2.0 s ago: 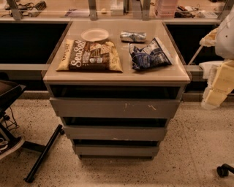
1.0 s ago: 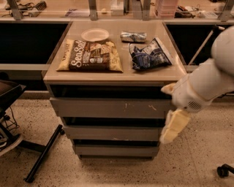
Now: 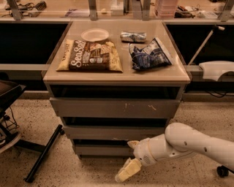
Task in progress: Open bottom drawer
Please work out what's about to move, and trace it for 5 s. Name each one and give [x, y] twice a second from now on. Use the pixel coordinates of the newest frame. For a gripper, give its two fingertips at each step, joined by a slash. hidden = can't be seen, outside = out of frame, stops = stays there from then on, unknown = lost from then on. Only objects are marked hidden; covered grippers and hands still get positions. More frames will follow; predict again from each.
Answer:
robot gripper: [128, 143]/[117, 180] [128, 140]/[115, 175] [126, 140]/[112, 175] [113, 156]/[97, 186] [109, 162]/[90, 186] [117, 162]/[96, 186] [126, 162]/[102, 186] [136, 160]/[109, 186] [138, 159]/[109, 184] [137, 152]/[109, 173] [137, 145]/[108, 162]

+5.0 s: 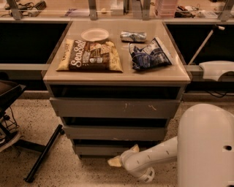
robot gripper: [137, 145]/[108, 162] [141, 142]/[113, 159] [151, 137]/[123, 152] [152, 137]/[124, 153] [156, 140]/[128, 156] [156, 145]/[129, 160] [149, 151]/[123, 165] [134, 154]/[111, 169] [128, 154]/[106, 170] [135, 152]/[113, 167] [141, 150]/[117, 165]

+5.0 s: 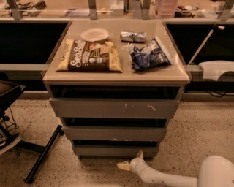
robot gripper: [141, 150]/[117, 165] [141, 150]/[117, 164] [143, 144]/[118, 159] [142, 144]/[117, 161] [140, 145]/[116, 161] [140, 144]/[115, 160] [141, 142]/[117, 157] [140, 140]/[117, 155] [138, 140]/[116, 153] [136, 139]/[115, 151] [134, 140]/[115, 153]

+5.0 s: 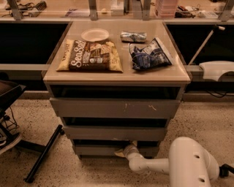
grey drawer: [116, 147] [116, 147] [116, 147] [116, 147] [116, 148] [116, 148] [116, 149] [116, 150] [116, 151] stops
robot gripper: [134, 140]/[115, 153] [132, 140]/[116, 159] [131, 141]/[117, 159] [129, 142]/[118, 157] [128, 142]/[119, 154] [127, 144]/[119, 155] [126, 145]/[119, 156] [126, 147]/[119, 158] [125, 149]/[119, 159] [125, 151]/[118, 161] [126, 152]/[118, 163]

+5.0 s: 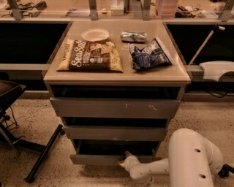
grey drawer: [116, 153] [116, 154] [115, 155] [115, 156] [115, 157] [115, 158] [115, 159] [115, 161] [115, 163] stops
robot gripper: [126, 152]/[118, 163] [125, 154]/[118, 165] [126, 157]/[119, 167] [126, 159]/[119, 170] [127, 162]/[119, 172] [127, 162]/[119, 172] [127, 165]/[120, 175] [127, 167]/[120, 177] [128, 171]/[120, 182] [129, 173]/[121, 184] [129, 174]/[121, 185]

